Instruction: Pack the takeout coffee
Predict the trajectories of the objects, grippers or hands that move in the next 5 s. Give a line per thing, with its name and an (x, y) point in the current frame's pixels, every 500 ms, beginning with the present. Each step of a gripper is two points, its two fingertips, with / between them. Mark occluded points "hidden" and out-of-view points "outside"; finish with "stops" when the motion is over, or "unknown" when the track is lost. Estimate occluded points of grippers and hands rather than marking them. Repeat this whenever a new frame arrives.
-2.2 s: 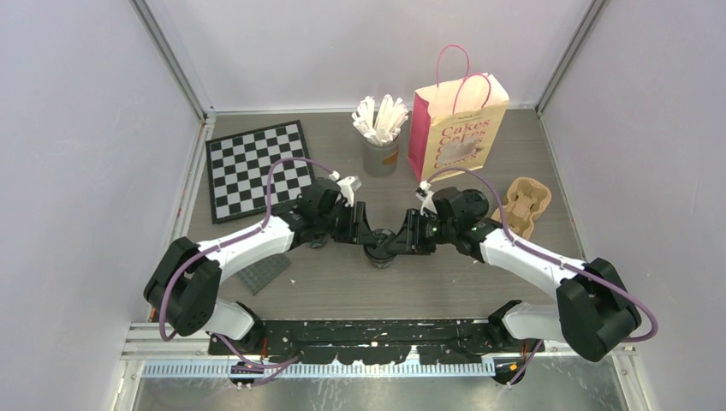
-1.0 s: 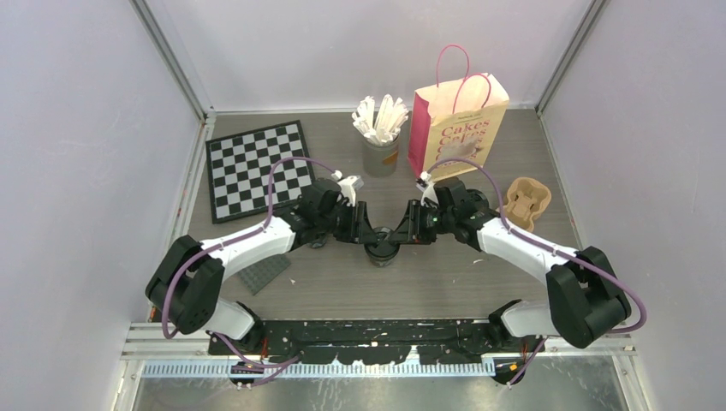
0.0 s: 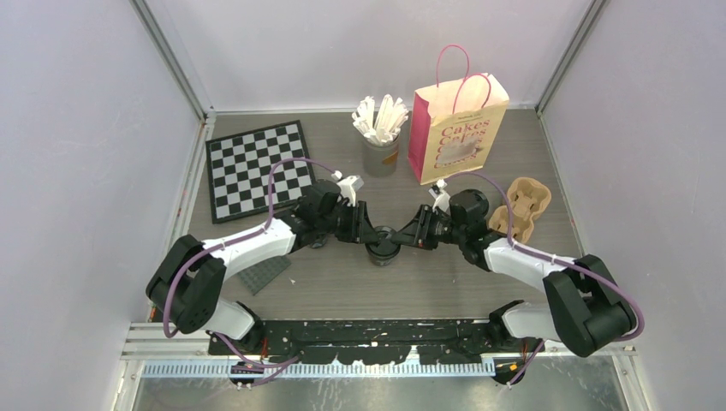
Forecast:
robot's left gripper: (368, 237)/(377, 238) (370, 237)/(378, 239) (372, 237)/(380, 238) (374, 238)/(382, 239) (374, 238)/(382, 239) (373, 239)/(381, 240) (374, 227)/(389, 229) (358, 224)/(372, 224) (366, 236)/(373, 235) (376, 233)/(380, 232) (370, 194)/(384, 193)
robot's right gripper: (394, 240)/(398, 241) (402, 228)/(410, 230) (401, 235)/(407, 237) (400, 239)/(405, 240) (400, 241)/(403, 242) (400, 241)/(403, 242) (404, 227)/(417, 228) (397, 243)/(406, 242) (385, 243)/(391, 243) (385, 242)/(391, 242) (378, 229)/(398, 226)

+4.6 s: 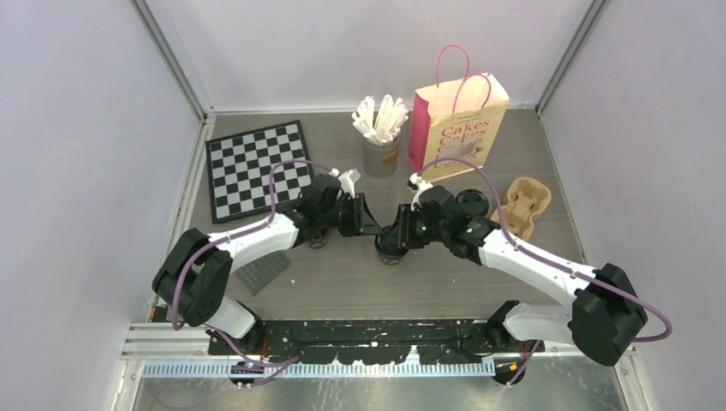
black lidded coffee cup: (391, 244) (392, 244) (392, 244) (392, 244) (392, 243) (390, 242) (400, 237) (434, 231) (466, 237) stops
robot's left gripper: (375, 231)/(381, 230) (353, 186)/(372, 187) (292, 219)/(325, 226) (276, 234)/(310, 243) (276, 234)/(309, 243) (274, 234)/(308, 243) (273, 233)/(307, 242) (275, 234)/(309, 244) stops
robot's right gripper: (385, 241)/(392, 241) (381, 233)/(407, 227) (385, 237)/(413, 225) (378, 244)/(406, 229) (381, 245)/(407, 231) (379, 243)/(404, 230) (386, 237)/(412, 225) (430, 222)/(460, 219) (457, 232)/(488, 235) (457, 228)/(492, 233) (455, 157)/(488, 169)

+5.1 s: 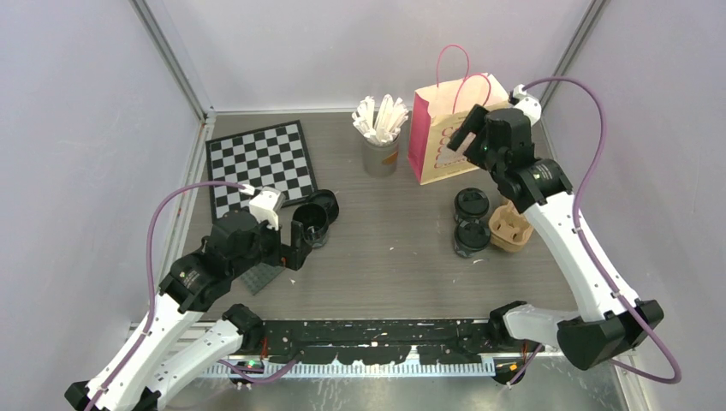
pink and cream paper bag: (457, 128) (457, 128) (457, 128) (457, 128) (456, 135) (456, 123) (448, 126) (435, 166) (420, 211) (396, 216) (388, 219)
robot's left gripper: (278, 236)/(311, 246) (276, 234)/(309, 245) (275, 234)/(308, 245) (274, 235)/(307, 246) (274, 235)/(308, 246) (273, 235)/(307, 246) (268, 233)/(302, 242) (286, 181)/(320, 185) (300, 146)/(335, 148) (292, 152)/(318, 145) (318, 175)/(337, 169)
robot's right gripper: (455, 137)/(485, 152) (451, 88)/(479, 104) (455, 79)/(477, 94) (458, 84)/(464, 87) (465, 64)/(465, 64) (466, 49)/(467, 49) (463, 30)/(463, 30) (448, 85)/(448, 85) (404, 134)/(404, 134) (386, 164)/(386, 164) (396, 183)/(402, 182)

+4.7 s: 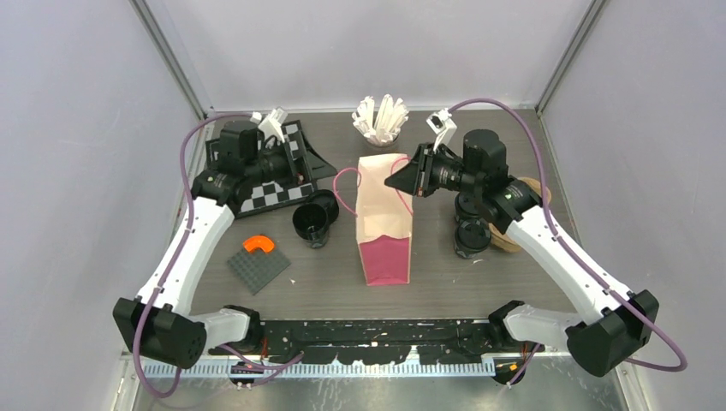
robot's left gripper: (316, 177)/(335, 169) (321, 174)/(340, 171) (330, 182)/(353, 184) (340, 186)/(362, 189) (336, 184)/(361, 188) (336, 184)/(337, 184) (328, 199)/(329, 199) (334, 218)/(334, 218) stops
robot's right gripper: (387, 181)/(389, 180) (405, 187)/(412, 186) (411, 187)/(423, 187) (417, 173)/(436, 175) (393, 177)/(422, 174) (416, 176)/(432, 174) (442, 192)/(445, 192) (430, 205)/(434, 205) (433, 185)/(453, 185) (440, 178)/(443, 178) (427, 195)/(427, 195)

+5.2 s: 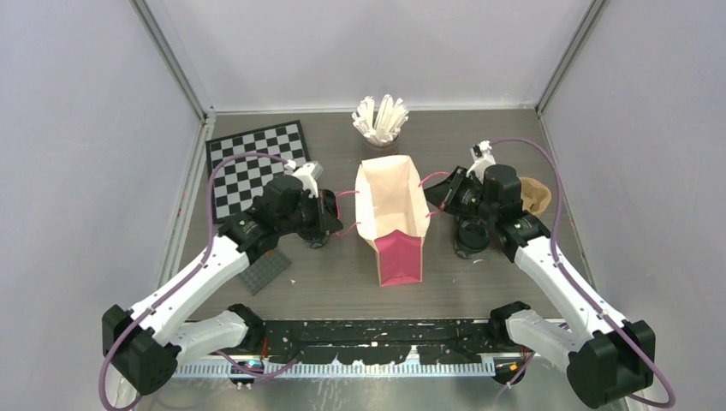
robot's left gripper: (340, 225)/(341, 225) (350, 212)/(354, 212) (341, 191)/(352, 192) (323, 190)/(352, 197) (310, 197)/(342, 201) (306, 226)/(338, 223) (309, 221)/(340, 222) (319, 209)/(347, 209) (307, 203)/(338, 203) stops
robot's right gripper: (422, 194)/(422, 194) (420, 182)/(428, 185) (426, 175)/(441, 178) (427, 164)/(451, 167) (464, 129)/(497, 139) (504, 173)/(532, 185) (519, 195)/(542, 208) (513, 202)/(532, 212) (512, 205)/(529, 214) (516, 208)/(526, 213) (521, 203)/(531, 208)

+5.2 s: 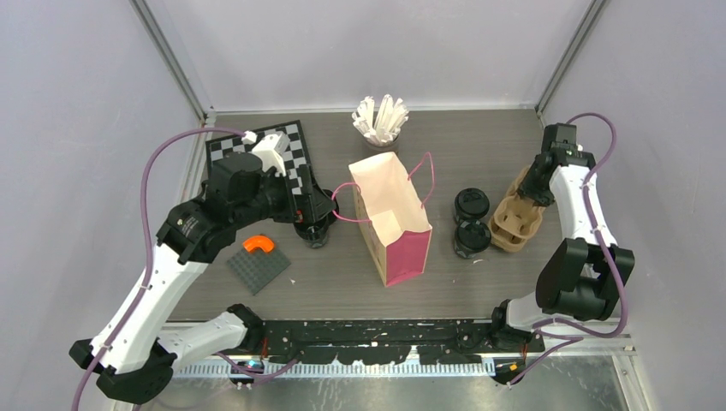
brown cardboard cup carrier: (524, 202) (545, 145) (484, 76) (418, 100) (395, 141) (384, 173) (391, 185) (394, 190) (398, 203) (402, 207) (402, 217)
robot's left gripper: (302, 202)/(334, 203) (300, 199)/(333, 199) (302, 201)/(335, 200) (309, 199)/(337, 189) (321, 203)/(341, 193) (340, 196)/(341, 196) stops
robot's right gripper: (525, 198)/(535, 204) (545, 141)/(556, 148) (479, 73)/(491, 79) (416, 85)/(427, 90) (392, 139)/(403, 141) (378, 176)/(390, 173) (384, 182)/(396, 179) (384, 183)/(396, 180) (387, 198)/(399, 195) (394, 205)/(406, 202) (394, 221)/(408, 218)

